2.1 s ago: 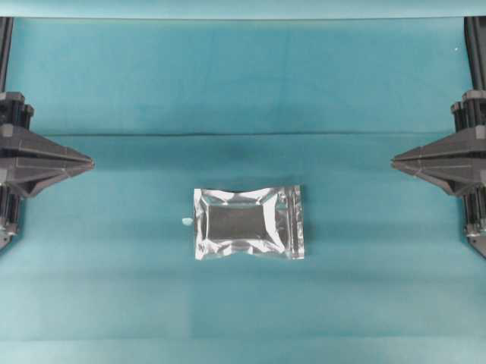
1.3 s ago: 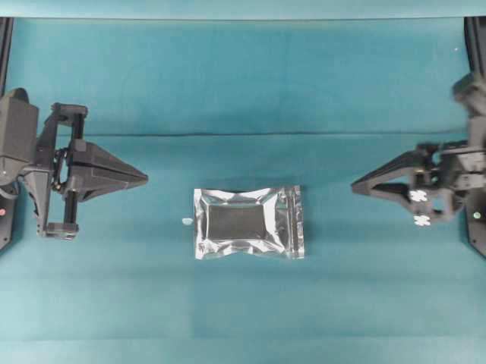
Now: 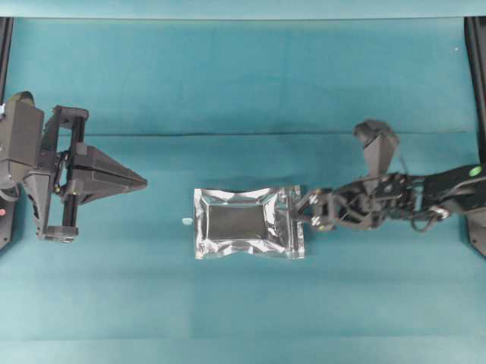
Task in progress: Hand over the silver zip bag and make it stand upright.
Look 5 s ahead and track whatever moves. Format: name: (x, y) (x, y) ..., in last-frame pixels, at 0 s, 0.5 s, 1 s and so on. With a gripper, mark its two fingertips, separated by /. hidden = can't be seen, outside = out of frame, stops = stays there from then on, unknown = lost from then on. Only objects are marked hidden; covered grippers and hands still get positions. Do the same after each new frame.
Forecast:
silver zip bag: (248, 223) (248, 223) (248, 223) (249, 222) (245, 226) (245, 230) (251, 224) (260, 216) (260, 212) (256, 211) (251, 210)
left gripper: (147, 182)/(147, 185) (147, 182)/(147, 185) (147, 182)/(147, 185) (149, 183)/(149, 186) (149, 184)/(149, 187) (149, 184)/(149, 187) (148, 185)/(148, 188) (146, 187)/(146, 190) (146, 188)/(146, 191) (142, 185)/(142, 194) (139, 182)/(139, 196)
right gripper: (293, 209)/(295, 218) (275, 218)/(276, 223) (271, 220)/(272, 224) (272, 220)/(273, 224) (276, 221)/(276, 225) (268, 217)/(270, 220) (264, 211)/(266, 214) (264, 207)/(266, 211) (263, 202)/(263, 207) (259, 201)/(259, 206) (255, 200)/(255, 205)

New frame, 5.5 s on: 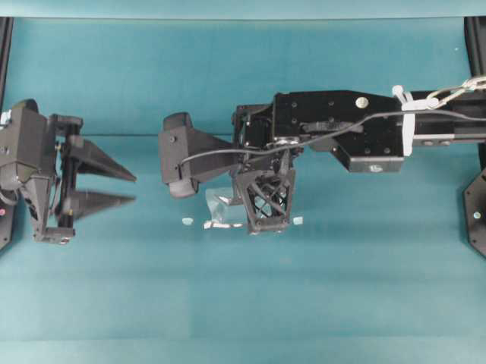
left gripper: (136, 179)/(135, 199) (159, 180)/(158, 218) (205, 184)/(204, 228) (222, 187)/(222, 227) (240, 191)/(239, 226) (249, 198)/(248, 221) (251, 202)/(251, 218) stops
right gripper: (251, 199)/(251, 204) (248, 201)/(248, 205) (248, 202)/(248, 206) (248, 202)/(248, 206) (248, 202)/(248, 206) (248, 202)/(248, 206) (248, 202)/(248, 206) (248, 197)/(248, 209) (256, 181)/(258, 211) (279, 164)/(283, 209) (299, 159)/(301, 209)

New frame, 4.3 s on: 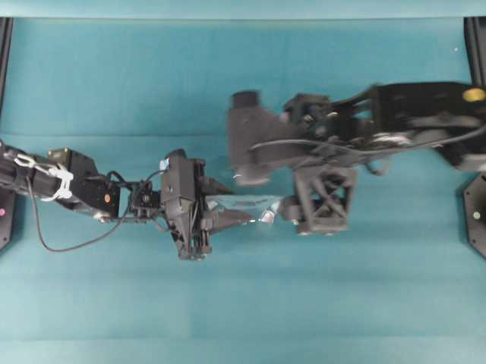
right gripper: (269, 168)/(273, 209) (295, 159)/(297, 209) (306, 158)/(307, 208) (317, 157)/(318, 207) (323, 157)/(323, 206) (323, 157)/(324, 207) (324, 159)/(325, 208) (325, 163)/(326, 212) (326, 167)/(328, 216) stops

